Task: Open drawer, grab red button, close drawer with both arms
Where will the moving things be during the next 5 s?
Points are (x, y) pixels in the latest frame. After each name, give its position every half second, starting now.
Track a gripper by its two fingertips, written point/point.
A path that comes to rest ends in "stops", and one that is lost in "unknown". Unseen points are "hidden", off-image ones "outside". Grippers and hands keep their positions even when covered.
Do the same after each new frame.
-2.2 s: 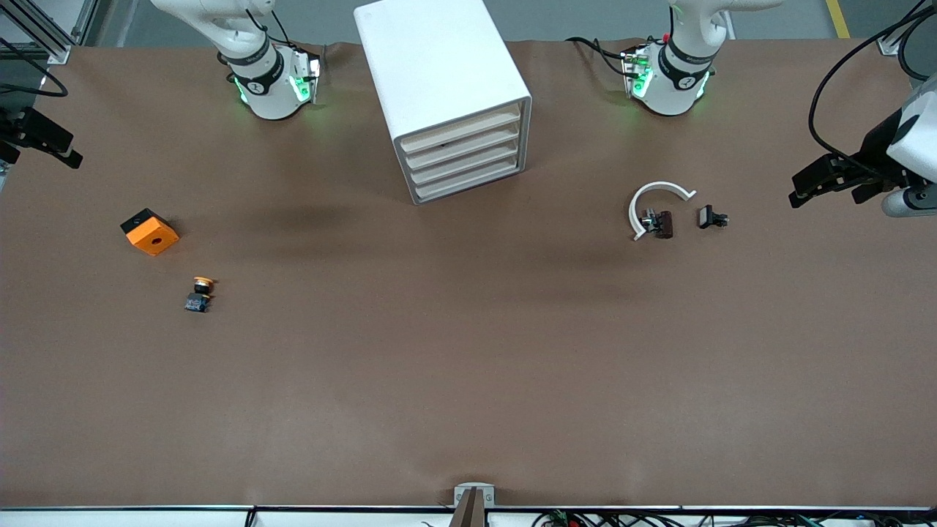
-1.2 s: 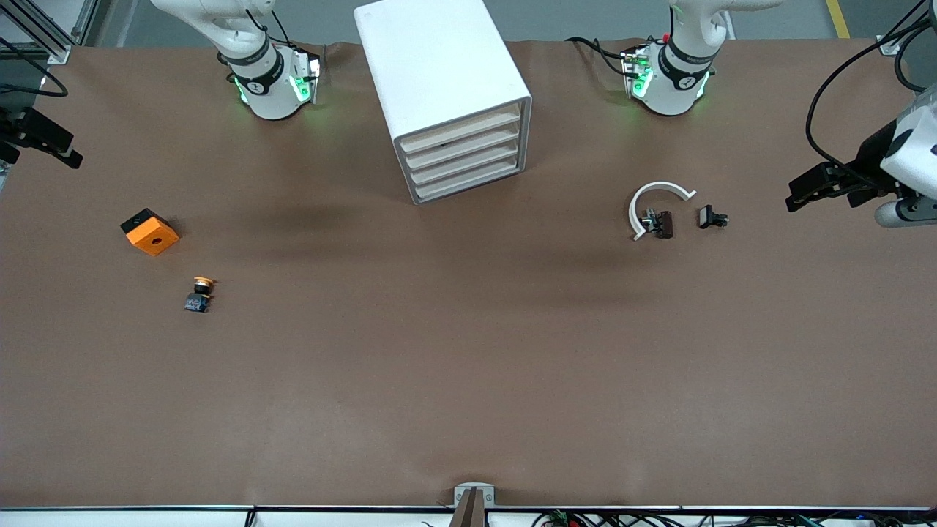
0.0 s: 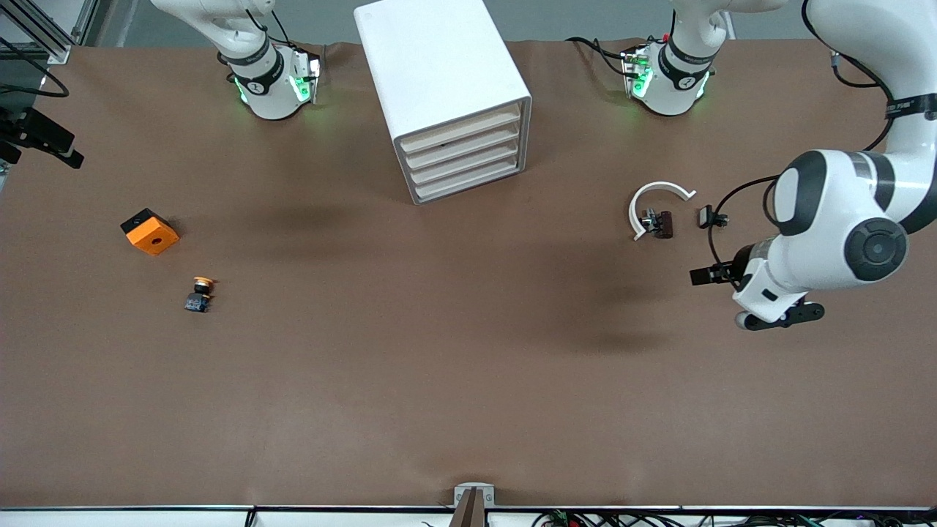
robot's left gripper: (695, 278)/(740, 269) (658, 280)/(698, 260) (617, 278)/(644, 245) (579, 252)/(596, 214) (556, 216)/(567, 181) (525, 186)/(535, 157) (503, 164)/(511, 136) (503, 157)/(509, 131) (495, 145)/(500, 119) (496, 135)/(498, 125) (496, 131)/(497, 128)
robot's right gripper: (20, 159)/(79, 163) (20, 159)/(79, 163) (23, 159)/(81, 163) (24, 159)/(81, 163) (23, 159)/(81, 163) (23, 159)/(81, 163) (23, 159)/(81, 163) (23, 159)/(81, 163) (30, 165)/(86, 169) (80, 219)/(131, 221) (115, 215)/(166, 226)

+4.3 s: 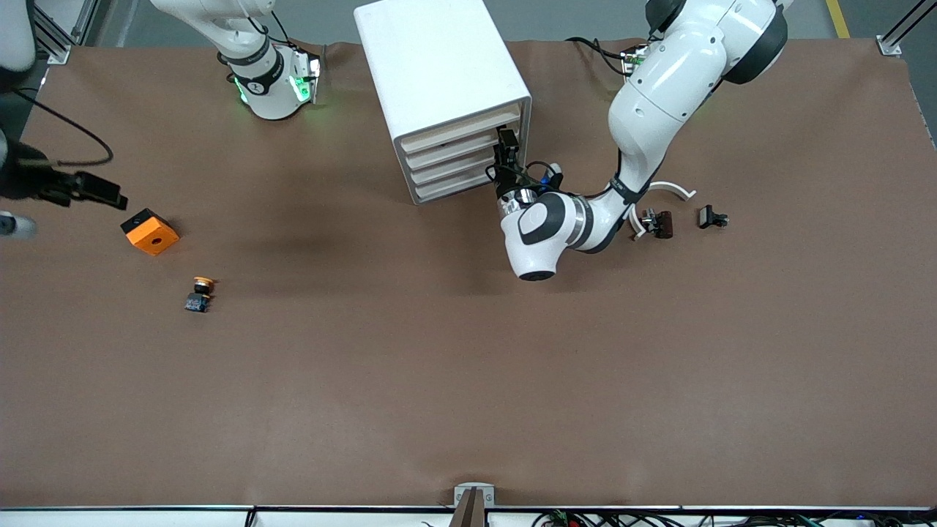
white cabinet drawer: (448, 97) (451, 105) (454, 113) (459, 127) (466, 146) (473, 164) (477, 174) stops
red push button: hidden hidden (454, 148) (458, 158) (466, 176) (473, 195) (479, 204) (483, 203) (485, 203) (469, 209) (389, 237)
robot's left gripper: (496, 140)/(499, 122) (496, 130)/(497, 128) (498, 136)/(499, 133) (510, 160)/(510, 157) (526, 190)/(526, 187) (528, 200)/(529, 196) (526, 222)/(528, 199) (528, 242)/(532, 209) (536, 255)/(547, 216) (557, 265)/(576, 226) (574, 284)/(602, 249)
robot's right gripper: (69, 199)/(122, 203) (88, 220)/(139, 225) (194, 202)/(242, 221) (333, 183)/(372, 211) (413, 187)/(445, 216) (452, 181)/(482, 208) (456, 188)/(487, 214) (455, 195)/(484, 219) (463, 204)/(482, 220) (467, 209)/(481, 220) (397, 228)/(415, 238)

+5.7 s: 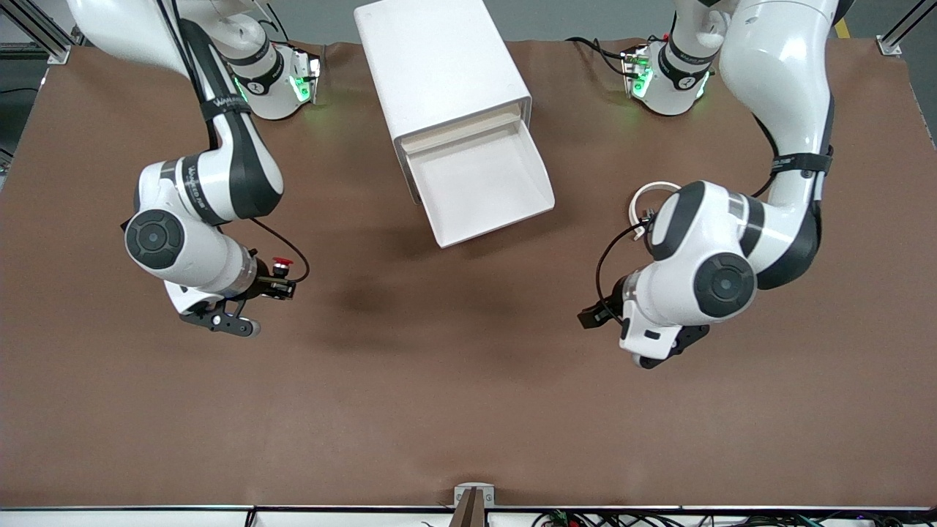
white cabinet drawer: (477, 174) (477, 174) (477, 174) (477, 174) (477, 174) (473, 163) (461, 133) (452, 110) (449, 98) stops
red push button: (278, 277) (257, 288) (251, 290) (248, 293) stops
robot's left gripper: (587, 313)/(626, 290) (588, 326)/(627, 303) (577, 319)/(616, 298) (527, 280)/(565, 262) (499, 249)/(536, 234) (478, 229)/(515, 213) (459, 206)/(495, 189) (447, 182)/(481, 165) (439, 174)/(473, 155) (442, 181)/(476, 161) (500, 234)/(535, 210)
robot's right gripper: (269, 289)/(288, 293) (244, 302)/(261, 305) (242, 300)/(258, 304) (227, 302)/(243, 306) (230, 305)/(245, 308) (217, 304)/(248, 309) (191, 299)/(231, 304) (127, 274)/(177, 279) (85, 249)/(142, 251) (50, 238)/(111, 240) (10, 208)/(75, 212)

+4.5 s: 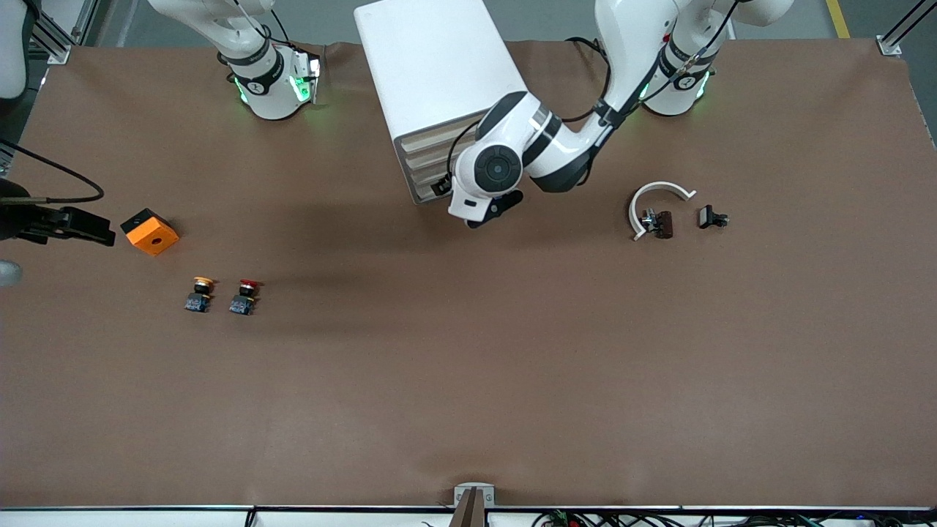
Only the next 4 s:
robot's left gripper: (444, 184)/(478, 164) (506, 237)/(541, 213) (586, 251)/(626, 229) (672, 224)/(721, 210) (752, 186)/(803, 181) (793, 188)/(849, 184) (804, 196)/(862, 192) (805, 206)/(864, 202) (805, 206)/(864, 202)
robot's right gripper: (48, 237)/(109, 239) (10, 208)/(74, 212) (13, 207)/(75, 209) (16, 190)/(78, 193) (7, 188)/(68, 191) (8, 190)/(68, 193) (14, 184)/(73, 189) stops

